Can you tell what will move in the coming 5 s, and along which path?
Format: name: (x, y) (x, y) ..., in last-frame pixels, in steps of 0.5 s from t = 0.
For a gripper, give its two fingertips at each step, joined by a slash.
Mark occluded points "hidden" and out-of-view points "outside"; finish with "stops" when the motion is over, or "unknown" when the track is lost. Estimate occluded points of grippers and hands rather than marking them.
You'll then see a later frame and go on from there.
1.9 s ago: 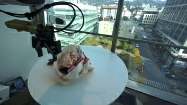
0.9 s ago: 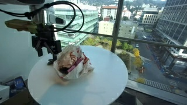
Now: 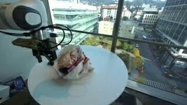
pink cloth: (74, 64) (74, 64) (74, 64) (74, 64) (73, 64) (72, 63) (73, 60) (84, 58) (95, 74) (98, 91) (100, 94)
peach patterned cloth: (67, 60) (67, 60) (67, 60) (66, 61) (65, 62) (64, 60) (65, 54) (76, 48) (87, 59) (90, 79) (90, 86)
gripper: (53, 65)/(41, 62) (64, 66)/(55, 65) (77, 60)/(69, 59) (73, 62)/(66, 60) (69, 64)/(65, 64) (67, 63)/(65, 62) (67, 54)/(65, 53) (79, 40)/(77, 40) (95, 55)/(93, 54) (95, 79)/(93, 77) (94, 82)/(91, 80)

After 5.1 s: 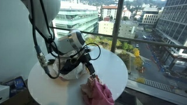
white and red plastic bag: (73, 63) (73, 63) (73, 63) (73, 63) (73, 64) (73, 64) (74, 65) stops
dark navy cloth: (70, 66) (70, 66) (70, 66) (70, 66) (70, 66) (70, 67) (71, 68) (72, 68) (73, 64) (73, 55) (77, 50)
gripper: (95, 77)/(92, 75) (91, 56)/(87, 54) (82, 50)/(77, 49) (80, 53)/(74, 51) (75, 61)/(69, 58) (74, 67)/(68, 64) (76, 71)/(71, 69) (76, 70)/(74, 69) (73, 60)/(71, 59) (73, 44)/(70, 44) (76, 22)/(73, 22)

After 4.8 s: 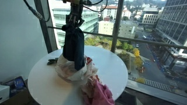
peach patterned cloth: (91, 87) (90, 87) (90, 88) (90, 89) (91, 91) stops
dark navy cloth: (74, 47) (81, 56) (89, 65) (94, 77) (94, 82) stops
gripper: (74, 32)/(72, 31) (78, 14)/(75, 13) (89, 46)/(87, 45) (91, 79)/(89, 78) (92, 76)/(89, 75) (88, 46)/(83, 49) (73, 34)/(68, 35) (65, 42)/(59, 41) (68, 50)/(62, 49) (69, 54)/(63, 53) (73, 55)/(67, 54)

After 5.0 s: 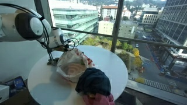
white and red plastic bag: (75, 65) (75, 65) (75, 65) (75, 65) (75, 65) (75, 65) (75, 66) (75, 65) (75, 65) (79, 64) (81, 63)
brown plush animal: hidden hidden hidden hidden hidden (69, 41) (61, 45) (59, 56) (71, 61) (80, 62) (81, 63)
gripper: (73, 55)/(67, 54) (75, 57)/(70, 56) (75, 57)/(73, 57) (75, 54)/(74, 53) (75, 42)/(73, 42) (69, 42)/(68, 42) (60, 46)/(58, 46) (57, 55)/(55, 54) (72, 64)/(70, 64) (82, 64)/(80, 64) (79, 65)/(78, 64)

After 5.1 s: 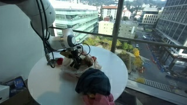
red plush radish with green leaves: (56, 62) (56, 62) (56, 62) (56, 62) (56, 62) (55, 61) (59, 56) (67, 49) (75, 53) (82, 57) (85, 59)
gripper: (79, 66)/(77, 65) (81, 63)/(76, 61) (73, 56)/(66, 56) (64, 58)/(57, 58) (63, 59)/(56, 60) (62, 62)/(57, 63) (61, 55)/(59, 55) (69, 44)/(68, 44) (76, 44)/(75, 44) (82, 54)/(81, 54) (86, 58)/(85, 57)

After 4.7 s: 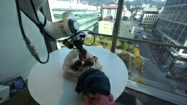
red plush radish with green leaves: (86, 59) (84, 60) (82, 60) (81, 62) (79, 63) (79, 63) (79, 63) (79, 64) stops
gripper: (85, 58)/(84, 58) (86, 57)/(84, 56) (80, 59)/(79, 58) (82, 61)/(78, 58) (88, 53)/(82, 52) (86, 48)/(80, 47) (85, 54)/(79, 52) (81, 66)/(76, 64) (83, 68)/(79, 66) (83, 68)/(80, 65) (84, 71)/(81, 68)

